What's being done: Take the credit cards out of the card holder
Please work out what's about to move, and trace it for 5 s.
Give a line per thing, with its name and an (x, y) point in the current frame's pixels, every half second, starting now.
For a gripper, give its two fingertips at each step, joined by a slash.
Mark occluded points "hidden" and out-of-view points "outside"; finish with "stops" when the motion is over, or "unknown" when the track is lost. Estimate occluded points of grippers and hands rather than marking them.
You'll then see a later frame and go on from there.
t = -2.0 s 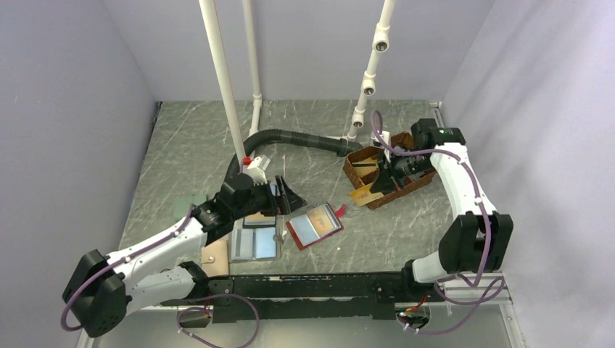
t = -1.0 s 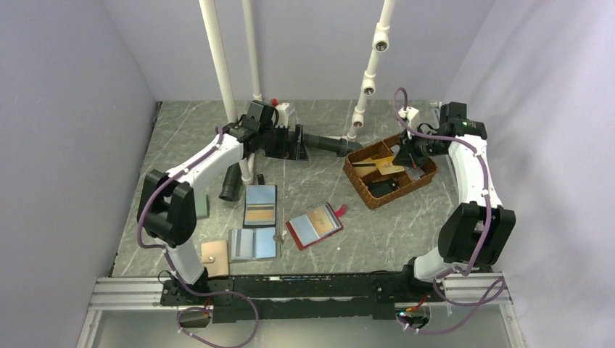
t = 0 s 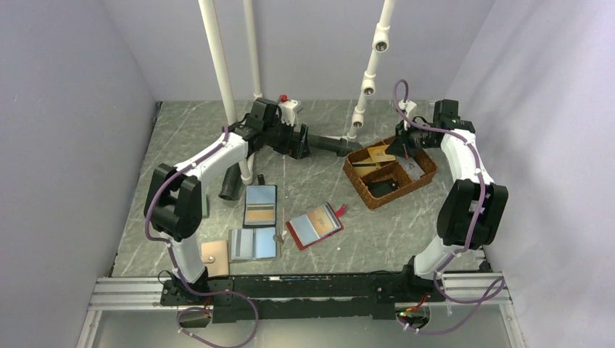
gold card: (381, 154) (372, 150) (366, 165) (364, 165) (364, 165) (364, 165) hidden hidden hidden hidden hidden
robot's left gripper: (291, 146)/(310, 154) (292, 146)/(311, 154) (293, 152)/(312, 157) (299, 170)/(316, 168) (307, 221)/(325, 219) (309, 227)/(326, 222) (303, 233)/(319, 227) (306, 228)/(322, 223) (307, 231)/(323, 226) (313, 231)/(331, 226) (312, 233)/(329, 228)
robot's right gripper: (386, 151)/(386, 151) (376, 148)/(376, 148) (372, 156)/(378, 153) (371, 169)/(374, 162) (353, 205)/(356, 198) (350, 204)/(353, 200) (335, 207)/(337, 206) (325, 215)/(328, 214) (325, 216)/(329, 214) (321, 218)/(322, 218) (313, 216)/(315, 216)

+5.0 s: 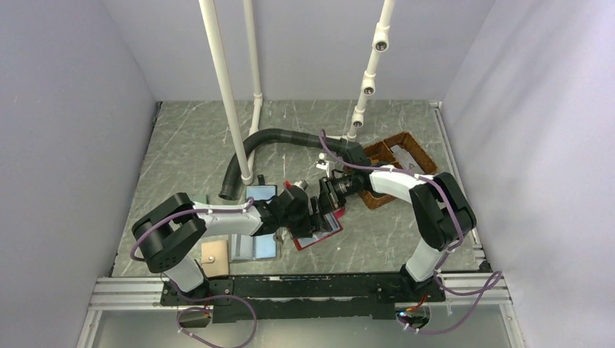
red card holder: (314, 226) (314, 226) (314, 226) (314, 228) (312, 228) (317, 222) (318, 218) (318, 214) stops
gold card with black stripe: (317, 224) (313, 225) (311, 226) (308, 227) (306, 226) (314, 221) (319, 217) (321, 213) stops
robot's left gripper: (311, 234)/(329, 228) (304, 239)/(322, 233) (303, 238)/(319, 232) (301, 225)/(310, 221) (303, 222)/(303, 222) (311, 218)/(311, 218) (317, 216)/(317, 216) (320, 211)/(320, 211) (323, 209)/(323, 209) (319, 208)/(321, 208) (316, 208)/(317, 208)
robot's right gripper: (313, 216)/(314, 216) (306, 223)/(307, 223) (307, 223)/(308, 222) (312, 221)/(314, 220) (315, 220)/(317, 219) (320, 214)/(322, 212) (328, 210)/(329, 207) stops

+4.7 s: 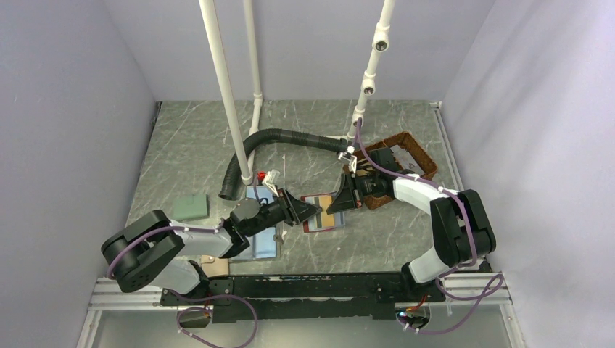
red card holder: (323, 212) (322, 213) (321, 215) (316, 215) (309, 215) (297, 218) (295, 220) (296, 220) (296, 219) (301, 214) (315, 211)
gold card with black stripe: (325, 211) (325, 211) (324, 213) (325, 213) (326, 212) (331, 208) (357, 181) (367, 163) (369, 155) (366, 165) (366, 166)
robot's left gripper: (318, 207)/(321, 207) (316, 208)/(316, 208) (314, 210)/(314, 210) (310, 212)/(310, 212) (306, 211)/(306, 211) (299, 212)/(299, 212) (301, 213)/(301, 213) (302, 212)/(302, 212) (301, 211)/(301, 211) (306, 208)/(306, 208) (328, 197)/(328, 197)
robot's right gripper: (327, 211)/(327, 211) (327, 211)/(327, 210) (326, 213)/(326, 213) (326, 213)/(326, 213) (328, 213)/(328, 213) (333, 208)/(333, 208) (361, 177)/(361, 177) (374, 159)/(374, 159) (371, 153)/(372, 154) (381, 152)/(388, 155) (372, 169)/(378, 166)

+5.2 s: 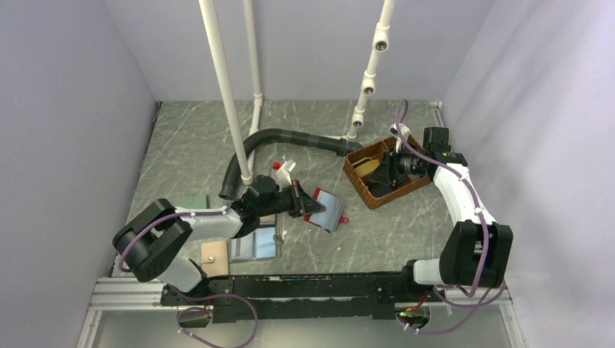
red card holder: (324, 210) (308, 228) stops
robot's left gripper: (324, 207)/(324, 207) (299, 221)/(299, 221) (285, 220)/(287, 219) (265, 217)/(284, 210) (260, 220)/(275, 210) (273, 225)/(289, 215) (285, 226)/(300, 217) (300, 226)/(308, 221) (301, 232)/(307, 228) stops
robot's right gripper: (368, 177)/(374, 174) (359, 187)/(364, 182) (344, 206)/(346, 198) (340, 221)/(340, 211) (338, 230)/(337, 220) (337, 233)/(336, 223) (336, 232)/(335, 222) (329, 231)/(329, 229) (323, 228)/(323, 228) stops

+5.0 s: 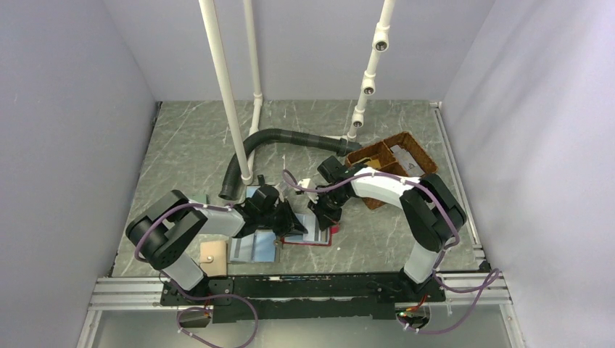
silver card with black stripe: (313, 229) (310, 229) (305, 228) (298, 228) (292, 225) (294, 220) (305, 215) (319, 210) (346, 193) (398, 154) (410, 161)
robot's left gripper: (306, 232)/(306, 232) (300, 231)/(300, 231) (297, 230)/(297, 230) (292, 230)/(292, 230) (284, 225)/(284, 225) (287, 219)/(287, 219) (296, 220)/(296, 220) (298, 218)/(298, 218) (282, 202)/(302, 207) (289, 171)/(311, 182) (289, 157)/(310, 168)
robot's right gripper: (320, 230)/(320, 229) (319, 229)/(319, 229) (318, 229)/(318, 229) (318, 229)/(318, 229) (318, 235)/(319, 229) (314, 215)/(314, 203) (313, 212)/(310, 200) (308, 215)/(308, 214) (353, 186)/(353, 186) (399, 151)/(399, 151) (414, 154)/(414, 154)

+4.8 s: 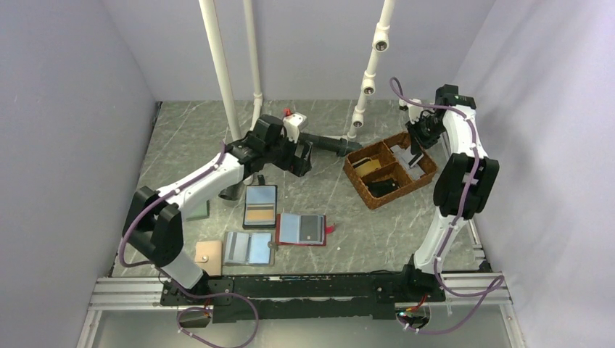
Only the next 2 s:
robot's left gripper: (289, 157)/(310, 168) (290, 161)/(312, 170) (284, 180)/(304, 183) (275, 199)/(298, 202) (256, 197)/(280, 197)
robot's right gripper: (412, 153)/(413, 153) (412, 153)/(421, 148) (412, 148)/(432, 140) (408, 153)/(435, 148) (403, 153)/(430, 150)

